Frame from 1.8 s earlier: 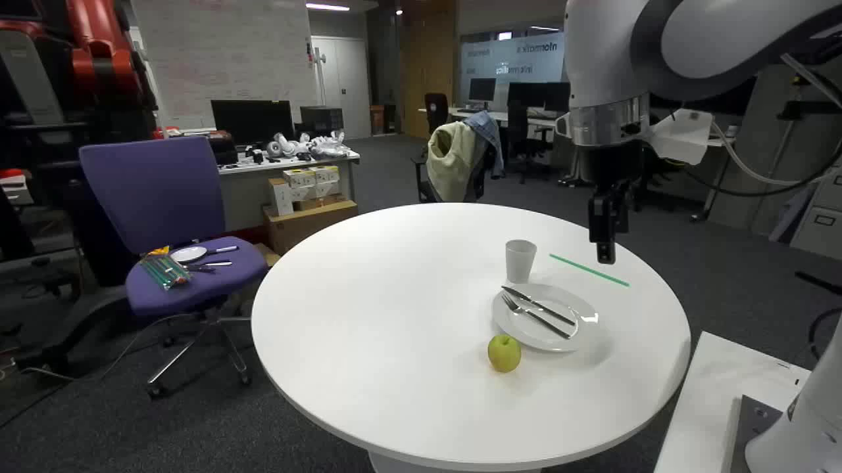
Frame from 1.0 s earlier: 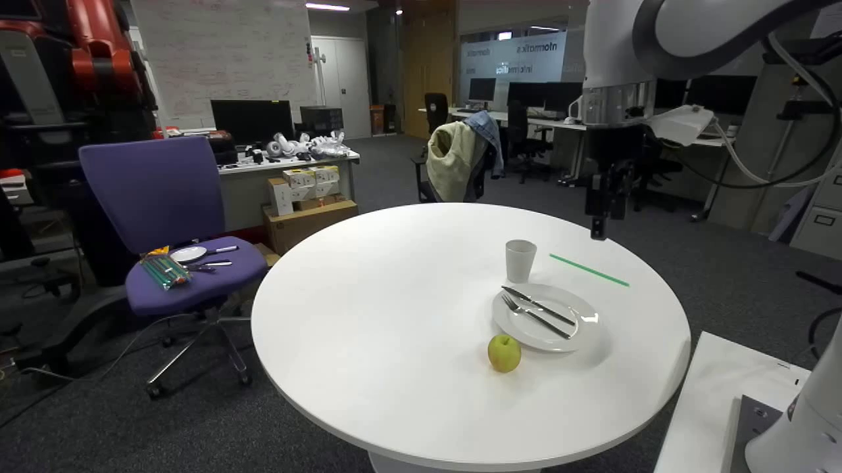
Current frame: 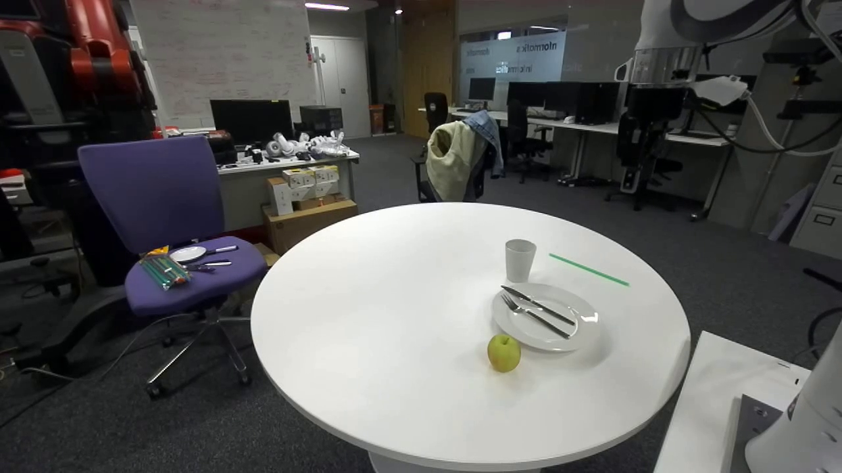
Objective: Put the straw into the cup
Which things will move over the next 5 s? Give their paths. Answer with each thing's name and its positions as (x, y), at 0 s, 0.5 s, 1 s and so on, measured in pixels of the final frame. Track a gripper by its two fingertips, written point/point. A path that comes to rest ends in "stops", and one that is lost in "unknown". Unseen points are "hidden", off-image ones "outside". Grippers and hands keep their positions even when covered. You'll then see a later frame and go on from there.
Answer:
gripper: (642, 180)/(628, 192) (627, 175)/(610, 186) (604, 170)/(584, 175) (596, 185)/(575, 189) (603, 202)/(581, 208) (608, 210)/(586, 216) (606, 212)/(584, 217) (591, 236)/(571, 245) (582, 262)/(566, 273) (589, 255)/(576, 264) (592, 257)/(578, 265)

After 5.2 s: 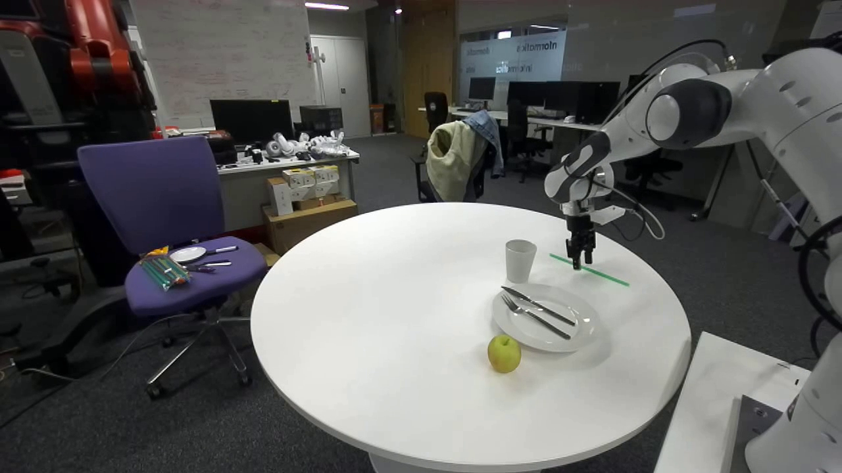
green straw: (589, 269) (589, 269) (579, 263) (555, 236) (541, 218) (527, 201) (525, 196) (524, 199) (525, 211) (523, 219) (522, 220)
gripper: (590, 263)/(579, 270) (585, 265)/(582, 268) (574, 260)/(574, 260) (553, 231)/(553, 231) (537, 206)/(536, 206) (526, 195)/(526, 195) (524, 191)/(524, 191) (523, 195)/(523, 195) (524, 206)/(524, 206) (523, 216)/(523, 216) (522, 214)/(522, 214)

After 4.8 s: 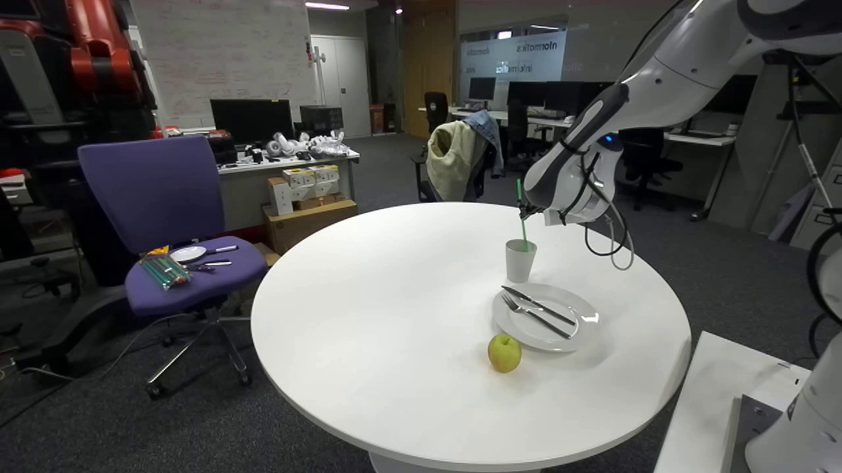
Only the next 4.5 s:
green straw: (522, 222) (522, 219) (524, 229) (520, 235) (523, 237) (526, 238) (530, 239) (537, 240) stops
gripper: (522, 217)/(522, 217) (522, 212)/(522, 212) (524, 223)/(523, 223) (520, 230)/(520, 230) (525, 228)/(514, 231) (533, 215)/(508, 218) (539, 197)/(513, 196) (558, 213)/(530, 210) (593, 211)/(560, 209) (620, 178)/(585, 179)

